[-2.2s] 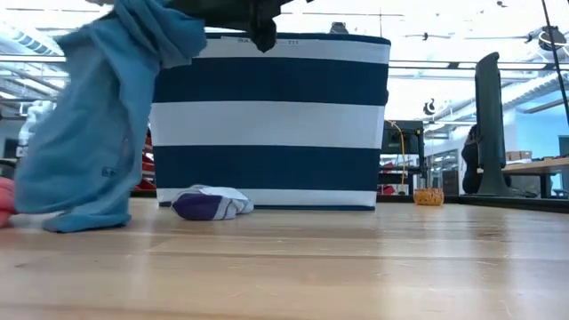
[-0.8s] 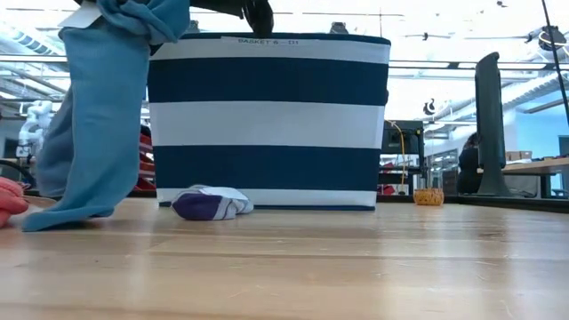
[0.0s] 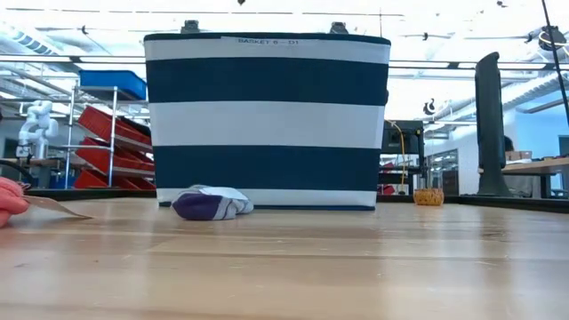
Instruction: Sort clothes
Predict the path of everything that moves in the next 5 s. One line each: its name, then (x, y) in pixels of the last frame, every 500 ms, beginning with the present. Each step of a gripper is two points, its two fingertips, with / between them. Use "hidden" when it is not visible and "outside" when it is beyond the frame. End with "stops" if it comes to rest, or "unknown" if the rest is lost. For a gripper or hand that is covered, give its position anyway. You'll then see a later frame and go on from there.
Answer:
gray and purple socks: (212, 204) (212, 204) (212, 204) (212, 204) (212, 204) (212, 204) (215, 203) (225, 201) (226, 120) (230, 27) (235, 3)
robot's left gripper: outside outside (250, 49)/(250, 48) (246, 90)/(246, 87) (242, 40)/(244, 33) (195, 11)/outside (178, 9)/outside outside outside outside outside
robot's right gripper: outside outside outside outside (230, 71)/(239, 83) (190, 148)/(201, 149) (189, 198)/(201, 192) (216, 214)/(219, 213) (210, 122)/(210, 123) outside outside

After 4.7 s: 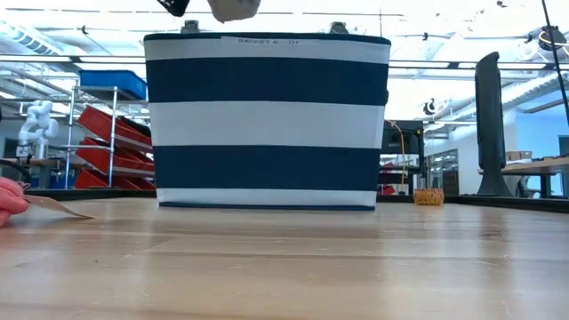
gray and purple socks: (234, 2) (235, 3) (237, 5) (235, 4) (232, 3) (235, 2) (249, 2) (264, 3) hidden hidden hidden
robot's left gripper: outside outside outside outside outside outside outside (268, 10)/(269, 10) (254, 89)/(256, 88) (245, 38)/(251, 32) outside

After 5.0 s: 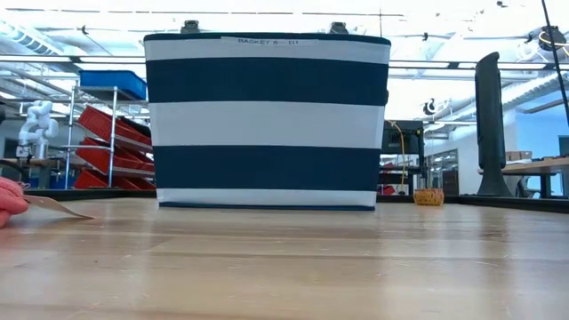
pink garment with tag: (4, 202) (4, 202) (5, 203) (5, 204) (6, 204) (55, 95) hidden hidden hidden hidden hidden
robot's left gripper: outside outside (73, 118)/(16, 96) (28, 169)/outside (14, 207)/outside (69, 95)/(65, 93) outside (296, 6)/(297, 6) (323, 74)/(324, 74) (307, 70)/(312, 63) outside

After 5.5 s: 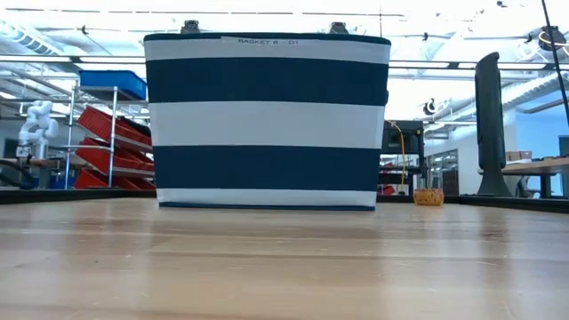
robot's left gripper: outside outside outside outside outside outside (228, 6)/(228, 6) (210, 100)/(211, 100) (222, 95)/(225, 93) (222, 42)/(228, 35) outside

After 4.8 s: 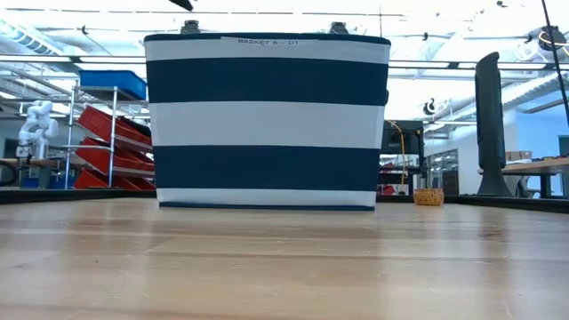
robot's left gripper: (198, 9)/outside outside outside (172, 7)/outside (172, 23)/(158, 1) (170, 48)/(156, 28) (168, 80)/(156, 65) (162, 98)/(154, 86) (162, 109)/(157, 99) (162, 115)/(157, 105) (162, 115)/(157, 105)
robot's right gripper: outside outside outside outside/(339, 8) outside/(368, 23) (399, 33)/(389, 62) (425, 79)/(415, 103) (435, 110)/(428, 128) (442, 114)/(436, 129) stops

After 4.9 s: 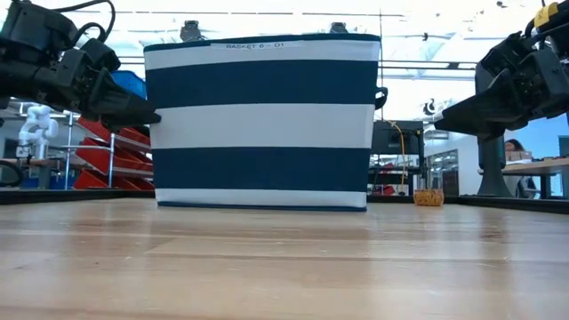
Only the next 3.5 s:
robot's right gripper: (443, 118)/(435, 127) (444, 100)/(435, 112) stops

